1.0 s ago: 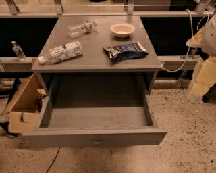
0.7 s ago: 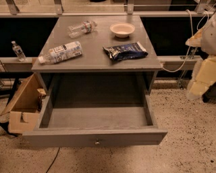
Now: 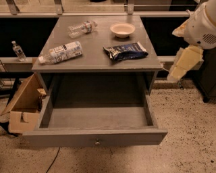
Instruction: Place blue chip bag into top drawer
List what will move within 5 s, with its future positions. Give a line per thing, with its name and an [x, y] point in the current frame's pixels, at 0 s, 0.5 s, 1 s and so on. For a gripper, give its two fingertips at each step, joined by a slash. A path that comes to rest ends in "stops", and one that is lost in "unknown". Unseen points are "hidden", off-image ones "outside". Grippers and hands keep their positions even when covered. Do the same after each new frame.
robot gripper with yellow fingers: [171, 80]/[173, 33] [162, 75]/[167, 30] [155, 70]/[162, 28] [145, 64]/[151, 26] [134, 62]/[140, 28] [128, 61]/[135, 30] [123, 60]/[131, 32] [120, 61]/[127, 35] [118, 62]/[125, 37] [118, 58]/[122, 43] [118, 52]/[120, 47]

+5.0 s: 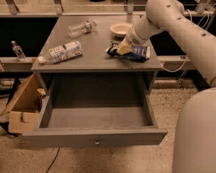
blue chip bag: [129, 52] [129, 51] [130, 47] [130, 46] [129, 50] [127, 60] [123, 78] [122, 88] [120, 98] [113, 102] [106, 105]
robot gripper with yellow fingers: [118, 52]/[120, 47] [119, 49]/[120, 45] [122, 42]/[123, 39] [122, 40]/[123, 37] [121, 44]/[122, 41] [119, 55]/[120, 51] [113, 74]/[114, 70] [112, 84]/[113, 80] [110, 94]/[111, 90] [103, 99]/[104, 95] [97, 101]/[98, 98]

